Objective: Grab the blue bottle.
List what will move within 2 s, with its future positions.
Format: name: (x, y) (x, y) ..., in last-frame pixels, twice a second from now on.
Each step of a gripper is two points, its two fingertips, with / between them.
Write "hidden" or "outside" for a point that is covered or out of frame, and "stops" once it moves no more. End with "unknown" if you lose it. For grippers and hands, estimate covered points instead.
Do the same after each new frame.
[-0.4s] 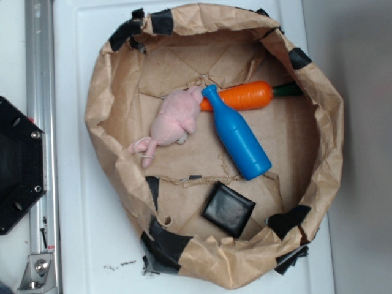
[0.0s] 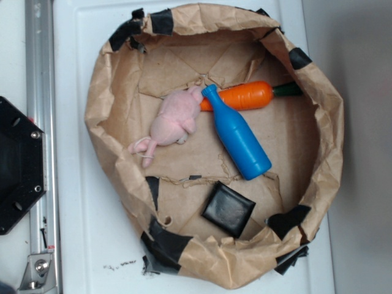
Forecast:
blue plastic bottle: (238, 135) (238, 135) (238, 135) (234, 141) (230, 146)
robot's right gripper: outside (152, 79)/(132, 152) (232, 108)/(202, 159) (269, 129)/(233, 164) (250, 120)/(224, 159)

